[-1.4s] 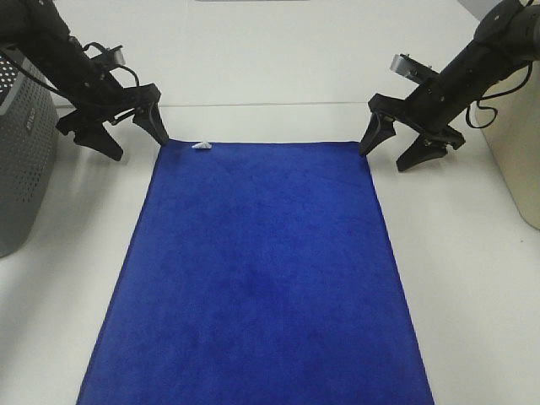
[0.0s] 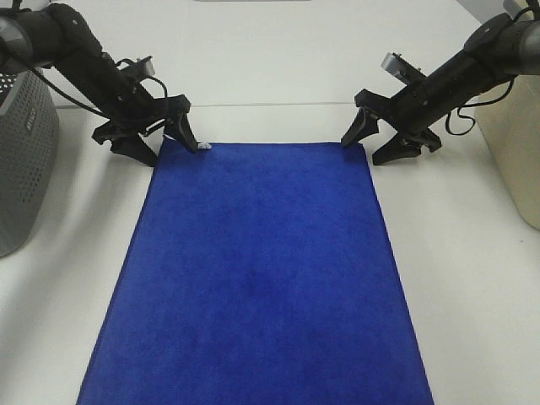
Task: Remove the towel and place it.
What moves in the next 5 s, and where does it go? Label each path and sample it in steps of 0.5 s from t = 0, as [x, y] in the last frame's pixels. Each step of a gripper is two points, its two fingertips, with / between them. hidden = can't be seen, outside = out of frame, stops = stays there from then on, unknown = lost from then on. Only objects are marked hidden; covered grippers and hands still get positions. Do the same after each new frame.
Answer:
blue towel: [259, 282] [260, 282] [261, 283] [267, 272] [267, 262] [265, 255] [264, 253] [263, 254] [262, 259] stops
left gripper: [154, 165]/[196, 152] [174, 162]/[199, 153] [195, 159]/[202, 155] [198, 140]/[202, 137] [195, 115]/[199, 111] [192, 103]/[197, 99] [190, 102]/[195, 98] [189, 103]/[194, 99] [188, 103]/[195, 99] [189, 100]/[199, 96] [171, 83]/[198, 81]
right gripper: [343, 146]/[375, 164] [338, 150]/[358, 161] [333, 153]/[340, 158] [336, 123]/[339, 127] [339, 103]/[343, 107] [337, 93]/[342, 98] [334, 93]/[339, 97] [332, 96]/[338, 100] [332, 98]/[343, 102] [333, 93]/[349, 96] [339, 65]/[367, 68]

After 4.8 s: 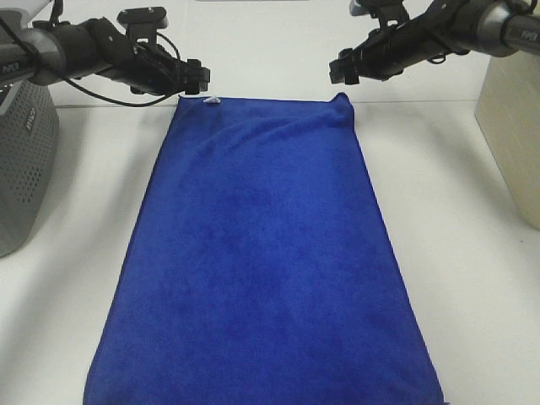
left gripper: [192, 93]/[205, 89] [139, 68]/[188, 68] [29, 14]/[100, 21] outside outside outside outside outside outside outside outside
right gripper: [334, 81]/[351, 83] [347, 41]/[392, 46] outside outside outside outside outside outside outside outside outside

